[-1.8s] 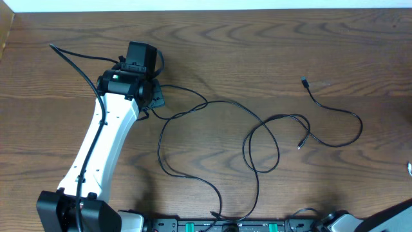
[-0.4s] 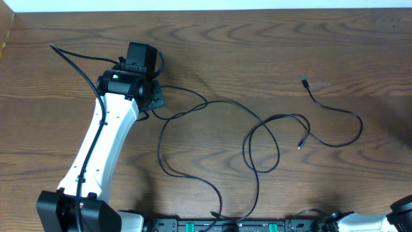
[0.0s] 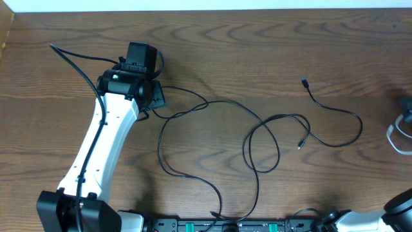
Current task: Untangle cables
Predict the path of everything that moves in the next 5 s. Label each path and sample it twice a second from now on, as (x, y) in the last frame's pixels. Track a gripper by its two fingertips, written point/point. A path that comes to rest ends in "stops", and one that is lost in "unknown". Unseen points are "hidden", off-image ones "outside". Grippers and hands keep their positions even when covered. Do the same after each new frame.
long black cable: (214, 134) (214, 134) (214, 134) (214, 132) (212, 129) (211, 127) (209, 124) stops
short black cable: (294, 143) (294, 143) (294, 143) (294, 143) (294, 143) (294, 143) (294, 143) (294, 143) (294, 143) (295, 138) (298, 130)
white cable: (400, 136) (398, 126) stops
robot's left gripper: (134, 100)/(155, 95) (134, 100)/(155, 95) (134, 100)/(155, 95) (135, 90)/(156, 86) (136, 87)/(157, 81) (137, 73)/(156, 64) (130, 73)/(148, 64) (120, 83)/(144, 72) (122, 93)/(147, 82) stops
robot's right gripper: (406, 97)/outside (407, 114)/outside (383, 99)/(398, 116) (310, 88)/(330, 92) (251, 117)/(274, 107) (243, 133)/(265, 120) (247, 139)/(270, 127) (245, 136)/(271, 134) (239, 157)/(265, 158) (235, 188)/(260, 189) (244, 192)/(244, 192)

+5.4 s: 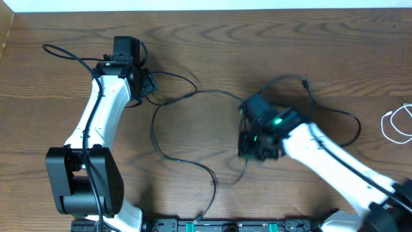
long black cable: (207, 121) (203, 106) (218, 99) (211, 100) (216, 105) (210, 102) (204, 99) (198, 98) (193, 104) (187, 110) (187, 110)
short black cable: (300, 124) (296, 98) (332, 82) (335, 81) (335, 81) (311, 76) (287, 70) (269, 66) (272, 67) stops
robot's left gripper: (122, 95)/(147, 83) (122, 95)/(147, 83) (120, 95)/(145, 83) (113, 100)/(137, 87) (128, 122)/(156, 116) (137, 115)/(163, 113) (150, 93)/(175, 93) (181, 82)/(205, 85) (216, 71)/(234, 72) (233, 64)/(252, 63) (229, 59)/(248, 57)
robot's right gripper: (245, 155)/(245, 155) (278, 74)/(278, 74) (337, 50)/(337, 50) (330, 54)/(330, 54) (329, 56)/(329, 56) (327, 57)/(327, 57) (260, 41)/(260, 41) (260, 35)/(260, 35) (264, 47)/(264, 47) (261, 52)/(261, 52) (256, 58)/(256, 58)

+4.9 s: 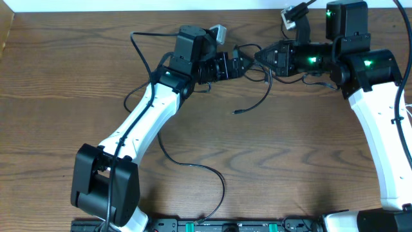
long black cable: (187, 110) (187, 110) (182, 108) (170, 110) (168, 111) (171, 113) (176, 115) (180, 117) (180, 117) (180, 117) (184, 118)
short black cable: (274, 70) (272, 70) (267, 66) (282, 55) (303, 57) (333, 59) (367, 59) (393, 57) (393, 52) (393, 47) (393, 44)
robot's left gripper: (231, 61)/(252, 59) (234, 56)/(235, 56) (183, 63)/(184, 62) (114, 72)/(115, 71) (113, 77)/(113, 76) (135, 76)/(135, 75) (151, 81)/(152, 80) (153, 83)/(154, 82) (153, 83)/(154, 83) (153, 84)/(154, 83) (165, 80)/(165, 80)
robot's right gripper: (257, 57)/(257, 57) (255, 60)/(255, 60) (280, 56)/(280, 56) (346, 50)/(346, 50) (375, 54)/(375, 54) outside outside outside outside (406, 70)/outside (377, 49)/(401, 64)

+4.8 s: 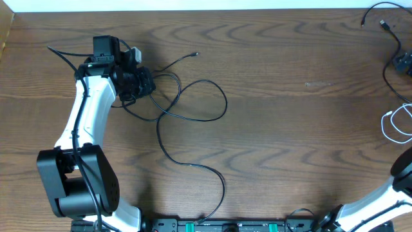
long black cable: (180, 117) (189, 119) (191, 121) (192, 122) (192, 122) (192, 122) (193, 121) (195, 117) (198, 110) (201, 118) (203, 122)
robot's left gripper: (153, 83)/(154, 83) (194, 84)/(195, 84) (181, 83)/(206, 90) (140, 86)/(168, 86) (132, 83)/(159, 82) (138, 75)/(163, 85) (143, 72)/(162, 79) (152, 81)/(153, 81) (166, 49)/(167, 50) (177, 69)/(178, 69) (181, 74)/(182, 74)
robot's right gripper: (397, 57)/outside (327, 56)/(351, 62) (288, 65)/(313, 65) (275, 70)/(301, 68) (273, 73)/(299, 70) (274, 75)/(299, 72) (274, 76)/(299, 74) (275, 80)/(298, 78) (237, 89)/(250, 83) (201, 107)/(211, 96) (197, 105)/(214, 97)

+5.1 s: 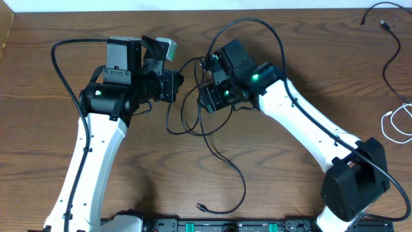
long black cable: (203, 122) (204, 123) (205, 123) (203, 123) (202, 128) (222, 115) (204, 127) (203, 129) (208, 134) (212, 138) (222, 125)
robot's left gripper: (181, 74)/(182, 74) (181, 74)/(182, 75) (186, 76)/(187, 77) (168, 73)/(169, 73) (167, 81)/(168, 81) (169, 86)/(170, 85) (165, 85)/(167, 85) (168, 85)/(169, 85) (179, 89)/(180, 89) (189, 92)/(190, 92) (183, 89)/(184, 89)
robot's right gripper: (199, 102)/(215, 95) (194, 99)/(202, 96) (198, 98)/(198, 98) (198, 103)/(198, 103) (207, 95)/(207, 95) (290, 76)/(290, 76) (352, 84)/(352, 85) (264, 94)/(278, 85) (211, 98)/(223, 78) (213, 99)/(214, 97) (226, 89)/(226, 89)

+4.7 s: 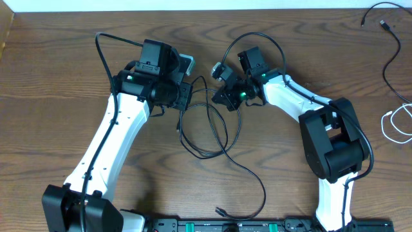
long black cable: (212, 139) (226, 119) (246, 105) (271, 97) (269, 98) (265, 102) (263, 105) (231, 121) (229, 124) (232, 124) (235, 124)
robot's left gripper: (188, 92)/(189, 92) (181, 88)/(183, 89) (174, 87)/(175, 87) (171, 87)/(172, 87) (146, 92)/(147, 92) (140, 93)/(141, 92) (134, 94)/(135, 94) (127, 95)/(128, 94) (146, 85)/(147, 85) (157, 84)/(158, 84) (157, 85)/(158, 84)
robot's right gripper: (214, 99)/(214, 99) (240, 70)/(240, 70) (339, 53)/(339, 53) (394, 62)/(394, 62) outside outside (410, 92)/(410, 92) (381, 87)/(392, 101) (330, 81)/(359, 89) (272, 106)/(293, 87) (235, 136)/(242, 113)

